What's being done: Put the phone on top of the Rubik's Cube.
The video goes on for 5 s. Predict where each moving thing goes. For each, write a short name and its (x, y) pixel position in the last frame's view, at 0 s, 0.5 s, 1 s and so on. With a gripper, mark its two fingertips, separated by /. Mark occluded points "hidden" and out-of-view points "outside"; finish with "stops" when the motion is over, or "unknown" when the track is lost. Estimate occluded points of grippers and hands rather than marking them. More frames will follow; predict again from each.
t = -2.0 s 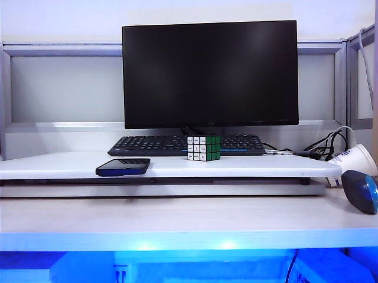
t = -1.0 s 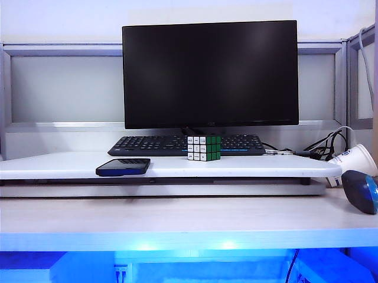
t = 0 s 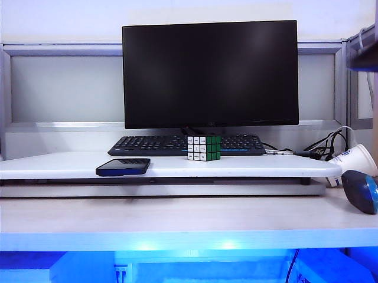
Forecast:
dark blue smartphone: (123, 167) (123, 167) (123, 167) (123, 167) (123, 167) (123, 167) (123, 167) (122, 162) (122, 156) (125, 142) (143, 122)
robot's right gripper: (358, 54)/(358, 54) (253, 53)/(253, 53) (201, 77)/(201, 77) (156, 97)/(179, 131) (134, 114)/(155, 153) (131, 139)/(153, 179) (126, 152)/(143, 183) (132, 162)/(133, 165) (131, 161)/(133, 164) (132, 143)/(134, 146) (140, 105)/(142, 107)

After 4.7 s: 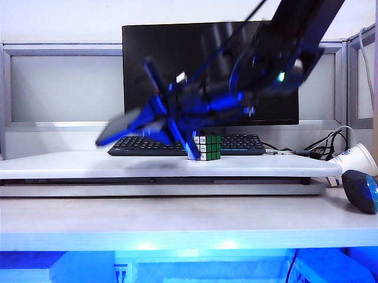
dark blue smartphone: (126, 126) (158, 118) (191, 110) (210, 111) (213, 117) (208, 115) (207, 122) (208, 124) (208, 125) (205, 126) (205, 130)
robot's right gripper: (133, 126)/(134, 129) (159, 99)/(160, 102) (195, 102)/(197, 104) (218, 108)/(219, 110) (221, 112)/(222, 114) (214, 109)/(216, 111) (213, 121)/(214, 123) (213, 122)/(215, 124) (215, 122)/(216, 125) (213, 118)/(217, 124) (212, 119)/(220, 133)

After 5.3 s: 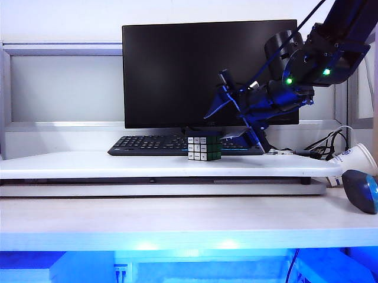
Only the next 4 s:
robot's right gripper: (210, 116)/(222, 138) (217, 113)/(233, 141) (255, 94)/(269, 120) (302, 47)/(303, 47) (369, 38)/(369, 38) outside outside outside outside

